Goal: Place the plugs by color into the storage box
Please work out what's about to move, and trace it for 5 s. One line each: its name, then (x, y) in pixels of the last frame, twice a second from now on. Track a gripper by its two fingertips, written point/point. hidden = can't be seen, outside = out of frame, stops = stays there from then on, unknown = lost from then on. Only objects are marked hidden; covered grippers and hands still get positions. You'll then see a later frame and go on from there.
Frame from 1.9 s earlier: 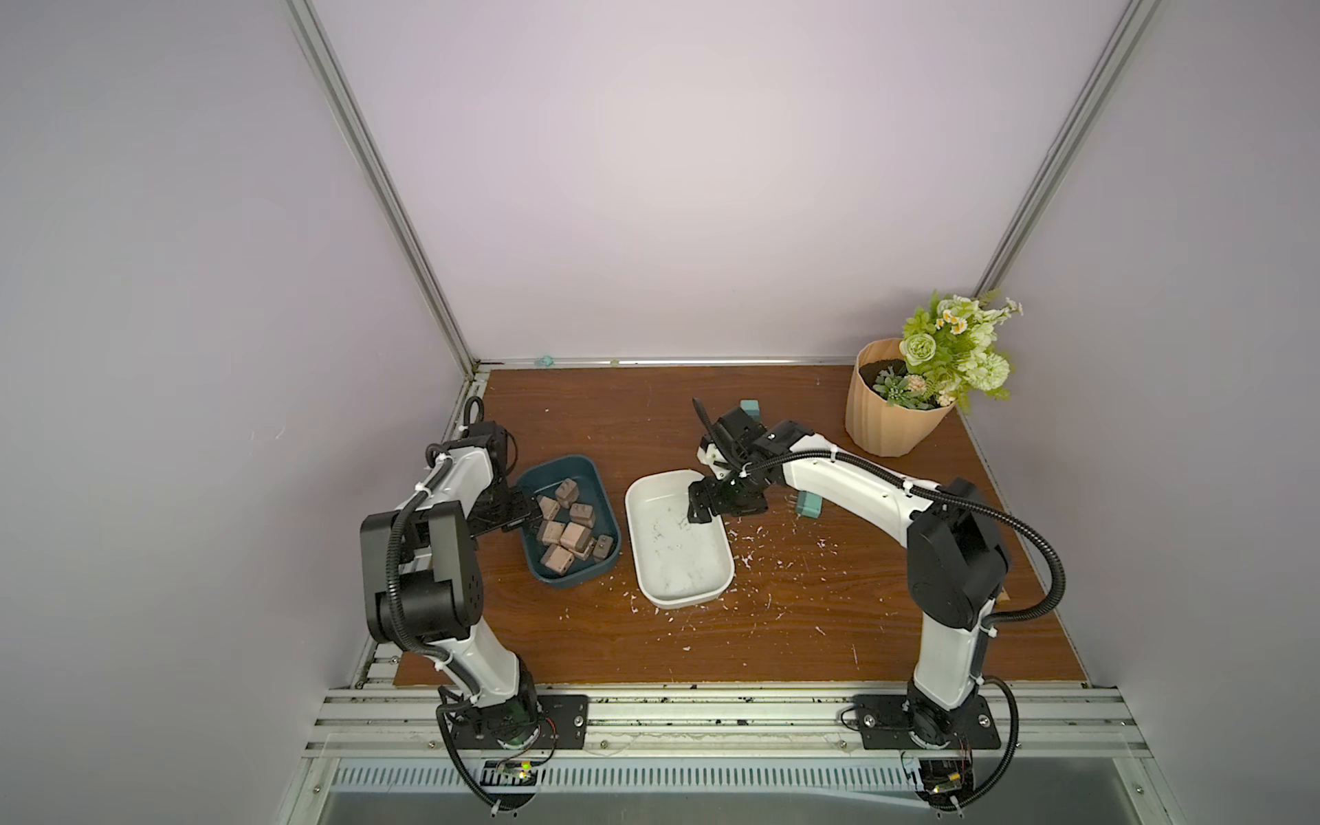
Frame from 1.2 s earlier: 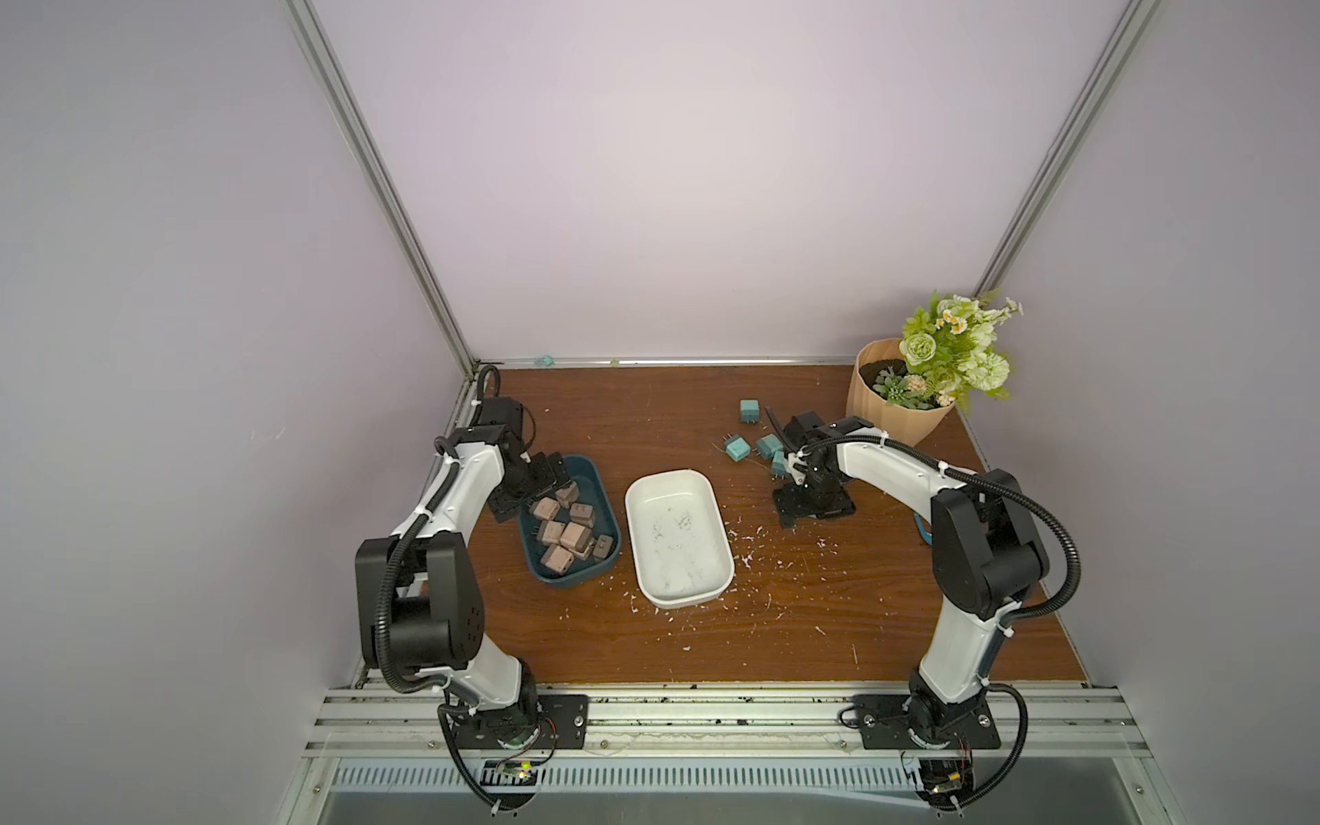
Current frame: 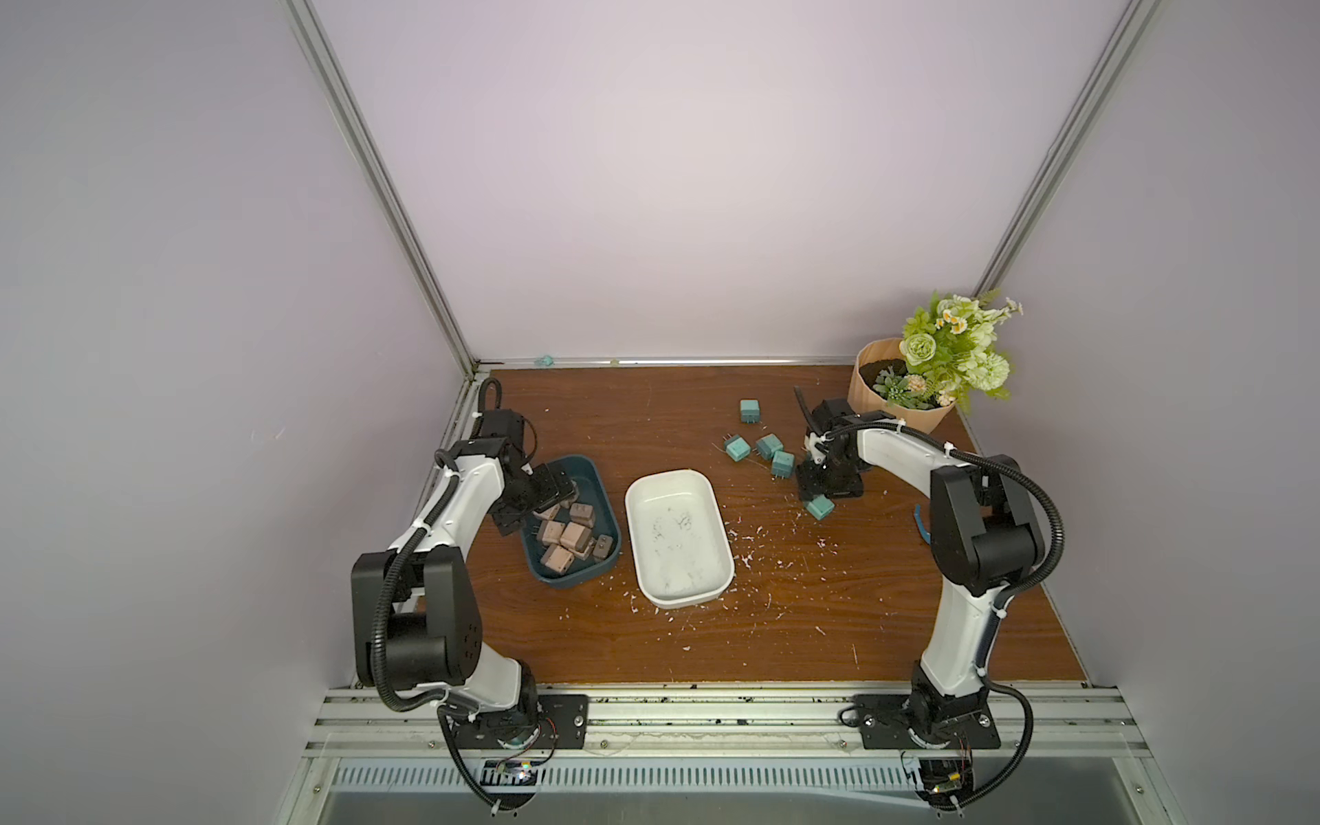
teal plug: (821, 507) (815, 509) (811, 511) (733, 493) (676, 513) (656, 519) stops
robot's right gripper: (801, 500)/(832, 498) (801, 511)/(825, 511) (801, 511)/(819, 512) (755, 487)/(772, 485) (669, 519)/(686, 513) (648, 525)/(674, 514) (728, 450)/(764, 446) (782, 463)/(817, 464) (792, 462)/(824, 462) (804, 478)/(832, 479) (808, 476)/(827, 477)

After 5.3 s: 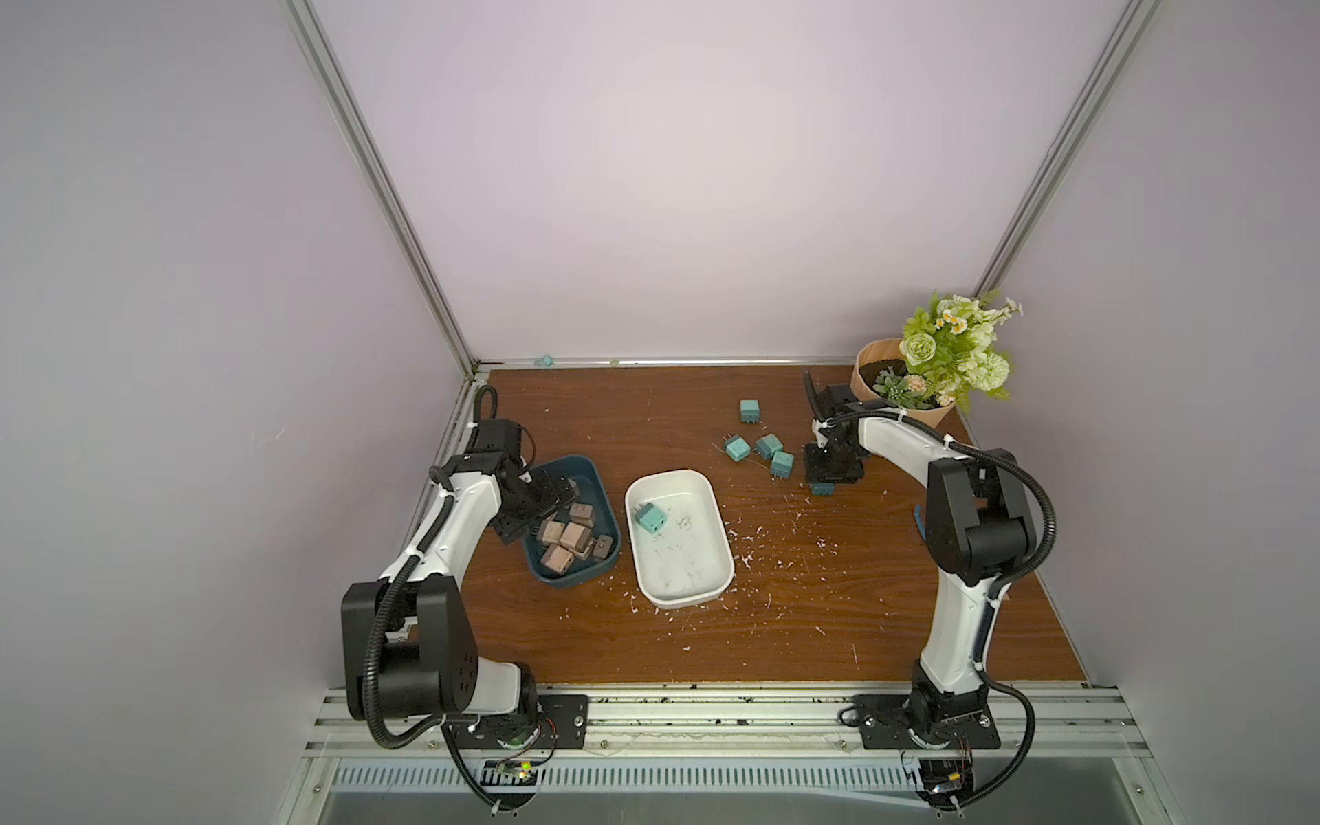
teal plug: (821, 485) (767, 504) (713, 524) (687, 531) stops
robot's right gripper: (809, 482)/(828, 483) (763, 474)/(784, 473) (686, 514)/(705, 508) (672, 538)/(694, 528) (687, 456)/(719, 449) (756, 448)/(791, 448) (762, 462)/(793, 463) (767, 474)/(801, 476) (770, 467)/(800, 470) (756, 466)/(786, 469) (761, 468)/(780, 470)

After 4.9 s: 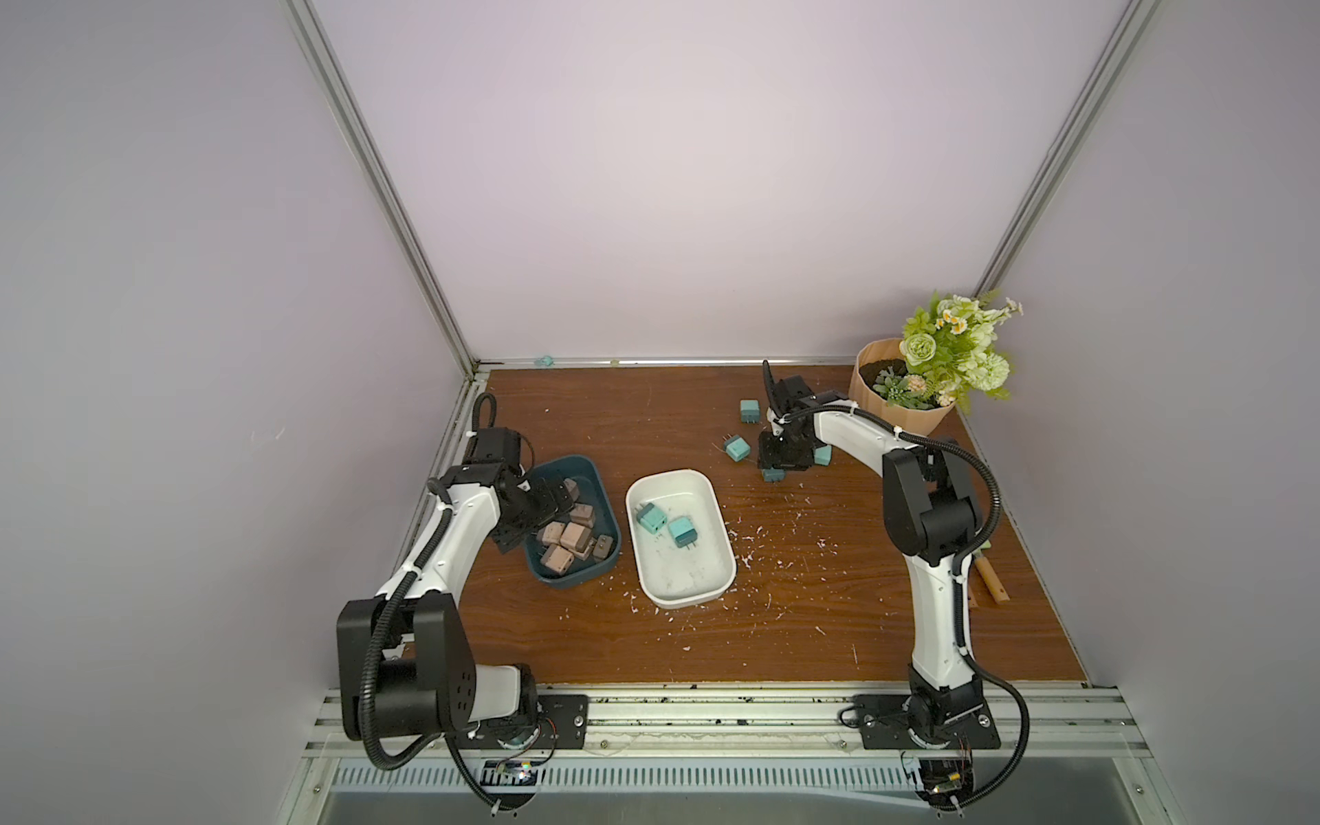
teal plug: (773, 472) (766, 477) (716, 487) (681, 511) (676, 510) stops
robot's right gripper: (760, 468)/(780, 469) (760, 472)/(779, 472) (695, 488)/(714, 481) (675, 516)/(694, 508) (668, 509)/(686, 501) (667, 516)/(685, 507) (662, 520)/(681, 512) (661, 527)/(683, 516) (673, 458)/(706, 447) (719, 459)/(752, 450) (721, 456)/(742, 450)

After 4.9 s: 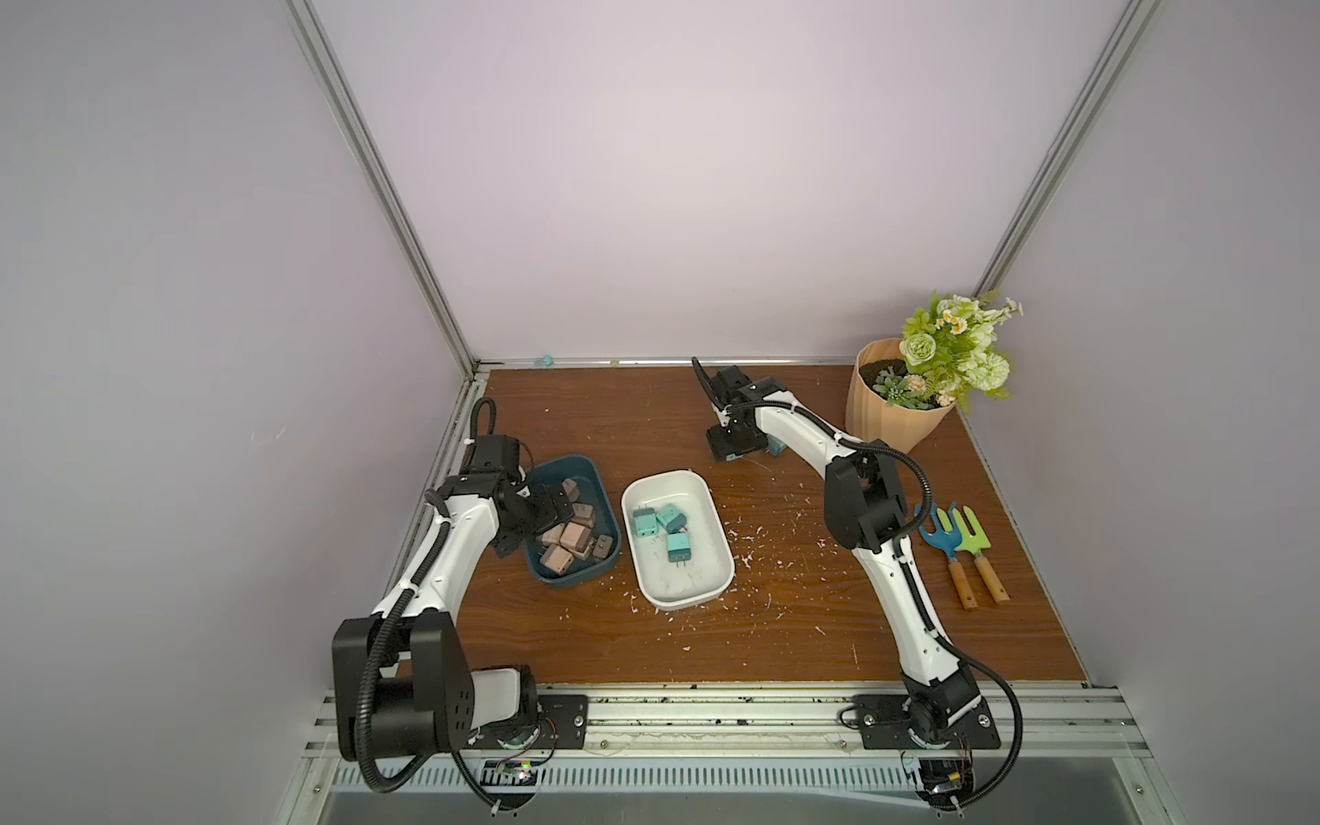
teal plug: (734, 450) (736, 452) (705, 524) (706, 549) stops
robot's right gripper: (719, 457)/(745, 450) (726, 454)/(745, 449) (696, 520)/(714, 511) (694, 556)/(712, 544) (688, 561)/(708, 545) (666, 518)/(697, 497) (740, 443)/(777, 439) (743, 439)/(779, 444) (754, 431)/(790, 440) (749, 434)/(780, 443) (767, 445)/(785, 446)

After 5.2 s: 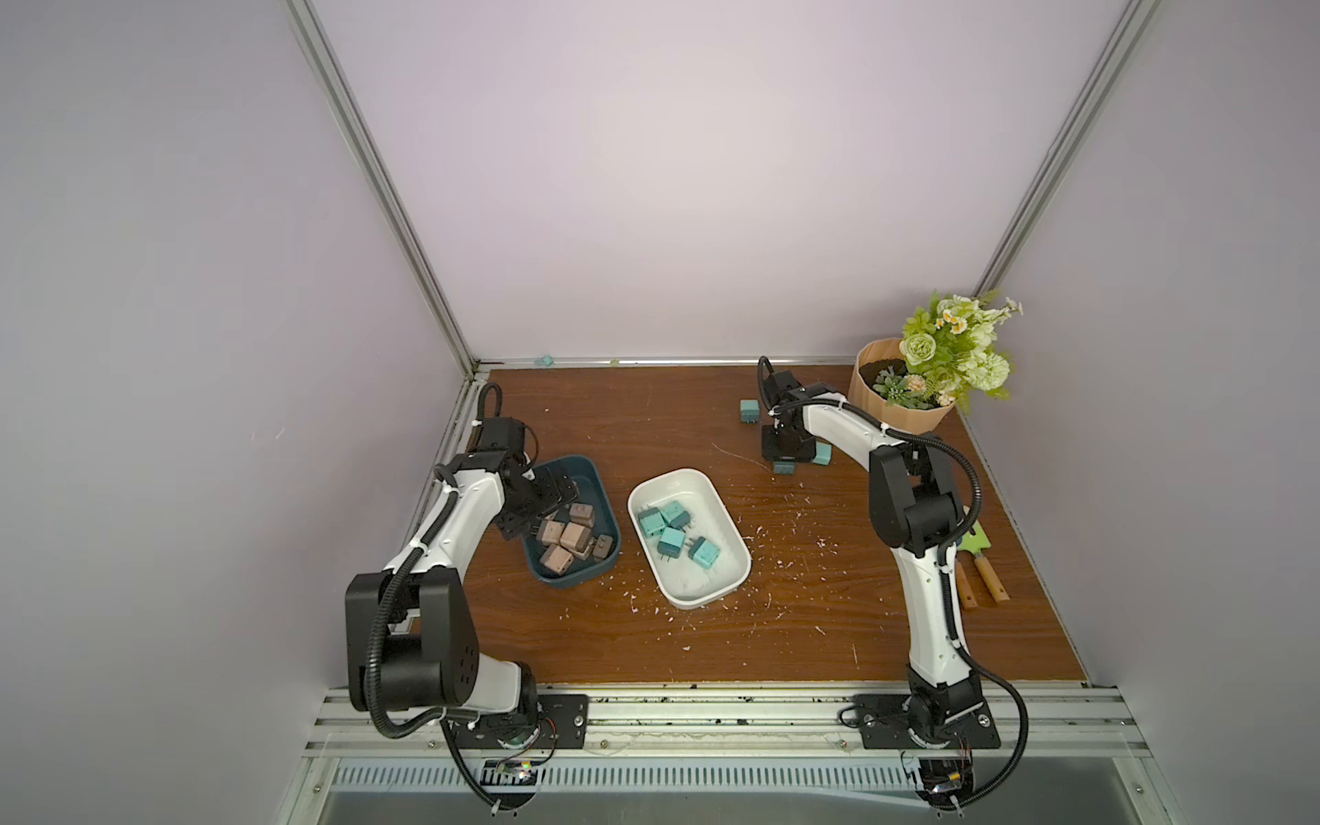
white storage box: (687, 538) (687, 538) (687, 538) (693, 537) (705, 534) (715, 531) stops
teal plug: (652, 524) (652, 524) (652, 524) (659, 521) (675, 514) (690, 503) stops
teal plug: (670, 542) (670, 542) (670, 542) (674, 540) (686, 535) (698, 529) stops
teal plug: (674, 516) (674, 516) (674, 516) (682, 515) (698, 512) (713, 505) (714, 503) hidden hidden (714, 503) (714, 503)
teal plug: (784, 464) (794, 470) (804, 478) (797, 483) (787, 483) (749, 514) (733, 529) stops
robot's left gripper: (534, 522)/(577, 495) (607, 488)/(653, 474) (634, 509)/(681, 499) (631, 528)/(678, 516) (664, 519)/(707, 506) (662, 493)/(706, 478) (613, 508)/(657, 488) (611, 508)/(656, 489) (608, 507)/(653, 488) (602, 505)/(648, 487) (597, 507)/(644, 489)
robot's right gripper: (773, 459)/(792, 460) (778, 465)/(798, 466) (790, 468)/(811, 469) (779, 476)/(800, 477) (771, 470)/(792, 470) (736, 507)/(757, 503) (720, 536)/(740, 529) (709, 529)/(739, 517) (755, 448)/(796, 444) (780, 443)/(817, 441) (789, 436)/(823, 436)

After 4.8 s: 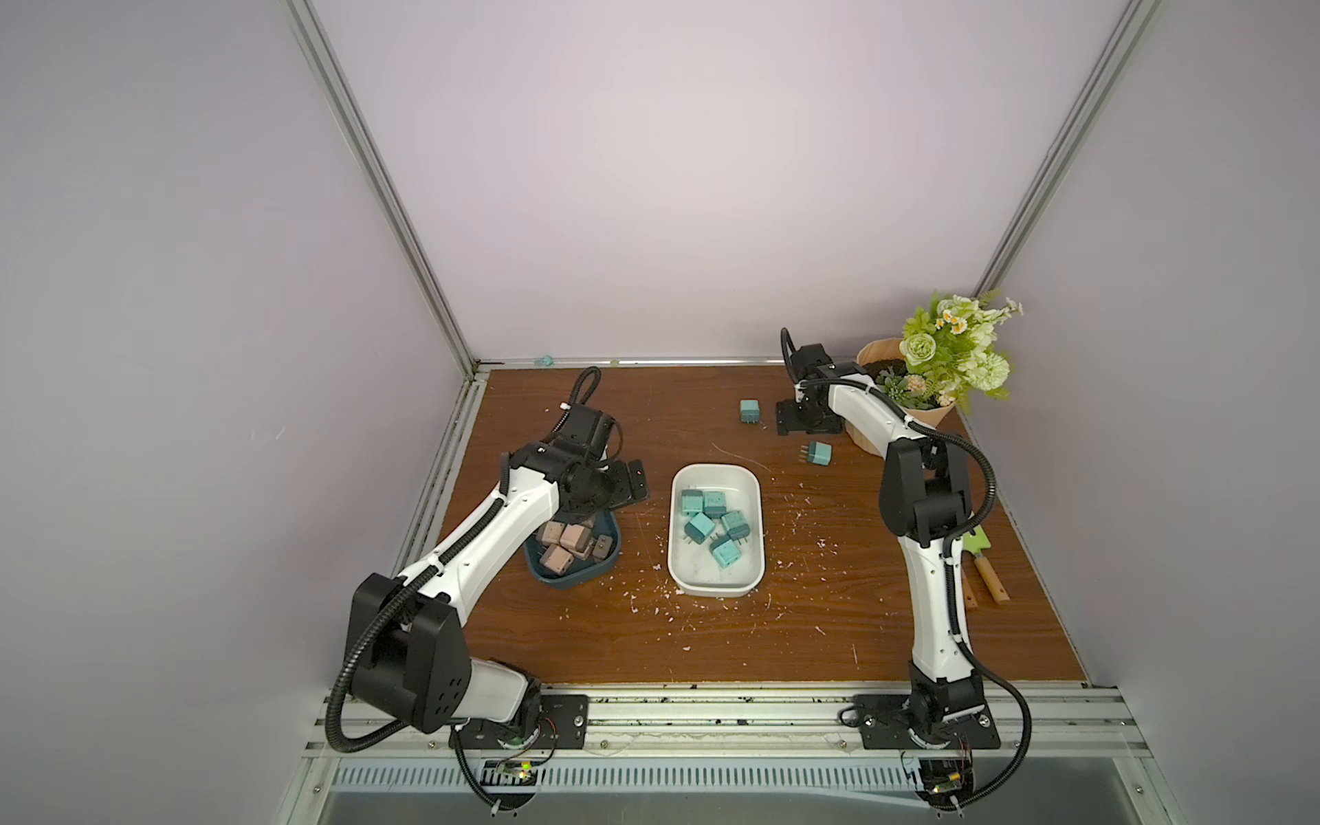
teal plug: (819, 454) (815, 458) (811, 462) (802, 458) (740, 530) (706, 564) stops
robot's left gripper: (599, 508)/(646, 489) (597, 508)/(644, 490) (599, 504)/(646, 488) (598, 502)/(645, 486) (599, 494)/(646, 479) (598, 494)/(646, 479) (597, 501)/(645, 485) (616, 486)/(662, 473) (634, 510)/(680, 499) (633, 519)/(679, 509) (634, 522)/(680, 511)
robot's right gripper: (785, 431)/(820, 431) (790, 455)/(824, 456) (797, 465)/(819, 465) (791, 459)/(811, 458) (722, 525)/(741, 517) (698, 570)/(715, 558) (691, 577)/(715, 559) (708, 514)/(738, 500) (723, 427)/(756, 422) (732, 421)/(764, 418) (735, 410)/(766, 409)

